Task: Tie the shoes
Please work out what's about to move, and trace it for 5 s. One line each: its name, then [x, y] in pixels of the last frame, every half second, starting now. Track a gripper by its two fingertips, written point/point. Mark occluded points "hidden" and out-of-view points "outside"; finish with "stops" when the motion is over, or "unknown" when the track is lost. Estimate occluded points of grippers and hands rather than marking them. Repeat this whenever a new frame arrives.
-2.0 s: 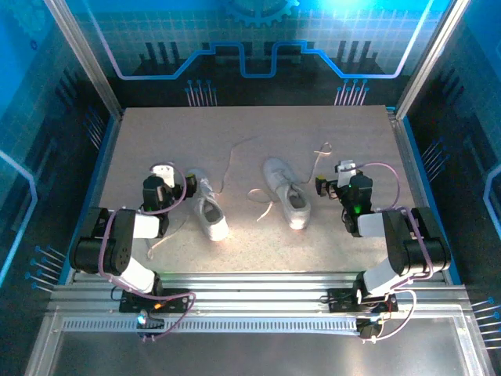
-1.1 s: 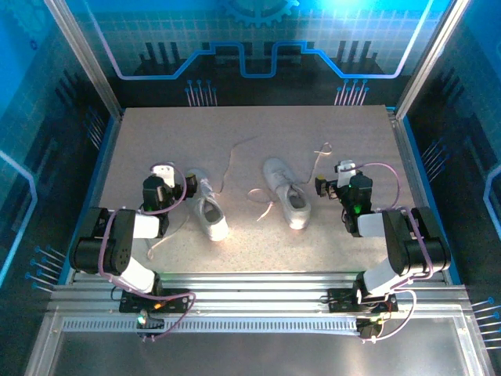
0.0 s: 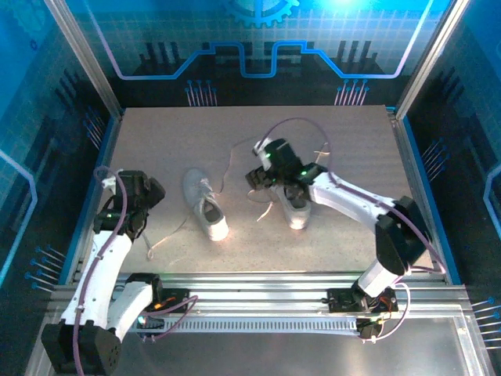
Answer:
white shoelace: [205, 194] [205, 194] [205, 194] [205, 194] [204, 191] [201, 186] [197, 185] [194, 184] [193, 187] [197, 184] [199, 180]
robot's left gripper: [131, 205]/[153, 187] [150, 253]/[163, 235] [147, 257]/[157, 238] [150, 255]/[155, 245] [146, 214]/[146, 214] [160, 183]/[161, 183] [166, 176]/[166, 175] [165, 177]/[166, 177] [166, 175]/[167, 175] [182, 161]/[182, 161] [191, 159]/[191, 159]
robot's right gripper: [253, 174]/[274, 162] [243, 213]/[253, 204] [232, 233]/[239, 225] [231, 220]/[242, 212] [226, 173]/[244, 169] [227, 166]/[241, 164] [230, 168]/[230, 168] [188, 167]/[188, 167] [189, 186]/[195, 178] [220, 172]/[229, 168] [212, 189]/[220, 186]

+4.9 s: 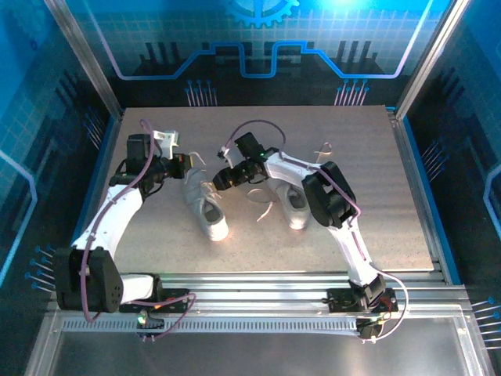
robot's left gripper: [191, 159]/[191, 159] [190, 160]/[191, 160] [191, 161]/[191, 161] [199, 168]/[203, 168] [190, 168]/[198, 169] [193, 183]/[202, 186] [194, 182]/[201, 184] [197, 184]/[197, 184] [198, 180]/[198, 180] stops
robot's right gripper: [214, 187]/[222, 183] [211, 188]/[211, 188] [208, 169]/[208, 169] [209, 168]/[209, 168] [210, 169]/[210, 169] [209, 170]/[209, 170] [209, 169]/[209, 169] [209, 169]/[209, 169] [210, 173]/[214, 169] [221, 174]/[223, 170] [208, 180]/[210, 172]

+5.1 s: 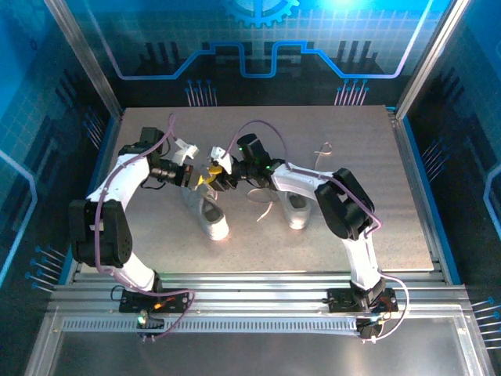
white shoelace: [207, 186] [206, 187] [205, 189] [206, 188] [207, 188] [207, 187] [205, 183] [206, 184] [205, 188] [204, 193] [205, 196]
robot's left gripper: [202, 181]/[202, 181] [201, 180]/[204, 181] [172, 174]/[183, 184] [177, 177]/[183, 190] [189, 181]/[190, 193] [186, 187]/[186, 187] [168, 194]/[168, 195] [151, 211]/[151, 211] [129, 236]/[129, 236] [126, 233]/[126, 233] [116, 242]/[117, 242]
robot's right gripper: [207, 183]/[209, 173] [204, 181]/[204, 181] [207, 182]/[207, 182] [211, 179]/[211, 179] [212, 181]/[212, 181] [213, 182]/[213, 182] [218, 166]/[218, 166] [233, 158]/[233, 158] [250, 159]/[250, 159] [241, 153]/[241, 153] [252, 168]/[252, 168]

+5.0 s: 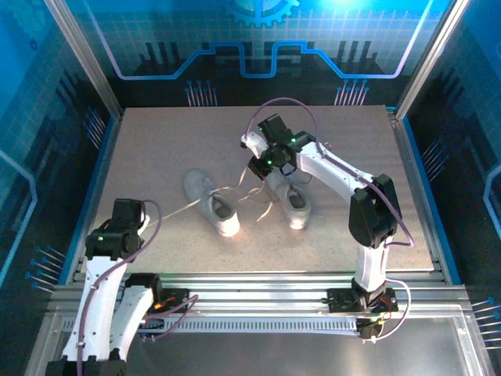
white shoelace: [205, 196] [206, 206] [205, 207] [205, 207] [204, 206] stops
robot's left gripper: [117, 242]/[117, 242] [137, 234]/[149, 243] [178, 206]/[190, 221] [195, 198]/[200, 207] [195, 196]/[195, 196] [193, 194]/[193, 195] [193, 194]/[193, 194] [182, 209]/[182, 209] [169, 219]/[169, 220] [173, 215]/[182, 223] [192, 189]/[197, 200]
robot's right gripper: [252, 168]/[252, 168] [253, 192]/[259, 184] [246, 211]/[249, 207] [232, 219]/[233, 217] [240, 200]/[244, 192] [226, 196]/[228, 186] [220, 192]/[220, 192] [228, 185]/[228, 185] [237, 182]/[237, 182] [234, 189]/[234, 189] [232, 190]/[232, 190]

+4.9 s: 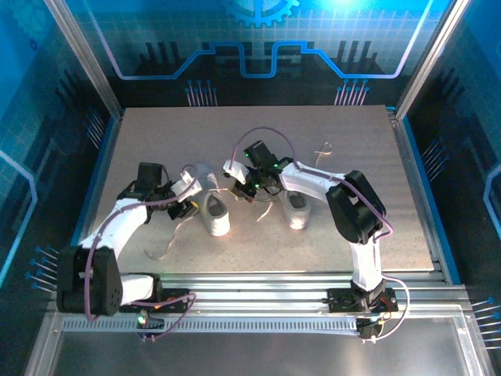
white shoelace: [203, 203] [203, 203] [203, 203] [202, 204] [202, 204] [202, 205] [202, 205] [202, 201] [203, 196] [204, 192] [205, 191]
robot's left gripper: [189, 195]/[196, 206] [197, 186]/[201, 197] [199, 198]/[199, 198] [195, 202]/[195, 202] [176, 200]/[185, 212] [174, 222]/[183, 231] [176, 226]/[176, 226] [174, 189]/[174, 189] [167, 178]/[167, 178] [168, 177]/[168, 177] [167, 186]/[170, 187]
robot's right gripper: [233, 191]/[233, 191] [230, 189]/[230, 189] [231, 188]/[231, 188] [231, 189]/[231, 189] [230, 190]/[235, 181] [235, 193]/[240, 183] [240, 189]/[245, 180] [224, 189]/[228, 179] [194, 197]/[196, 187] [185, 192]/[185, 191] [194, 179]/[194, 179]

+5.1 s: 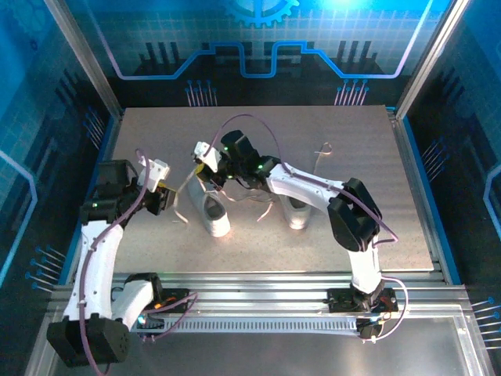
robot's left gripper: [165, 187]/[174, 192] [174, 178]/[184, 185] [191, 173]/[199, 181] [201, 176]/[201, 176] [198, 173]/[199, 173] [199, 173]/[199, 173] [199, 176]/[199, 176] [198, 178]/[198, 178] stops
robot's right gripper: [196, 173]/[196, 173] [201, 171]/[201, 171] [201, 171]/[201, 171] [202, 171]/[202, 171] [230, 172]/[237, 162] [244, 198]/[248, 187] [247, 195]/[247, 191] [245, 181]/[245, 179] [239, 178]/[240, 175] [233, 152]/[235, 149] [252, 177]/[255, 168]

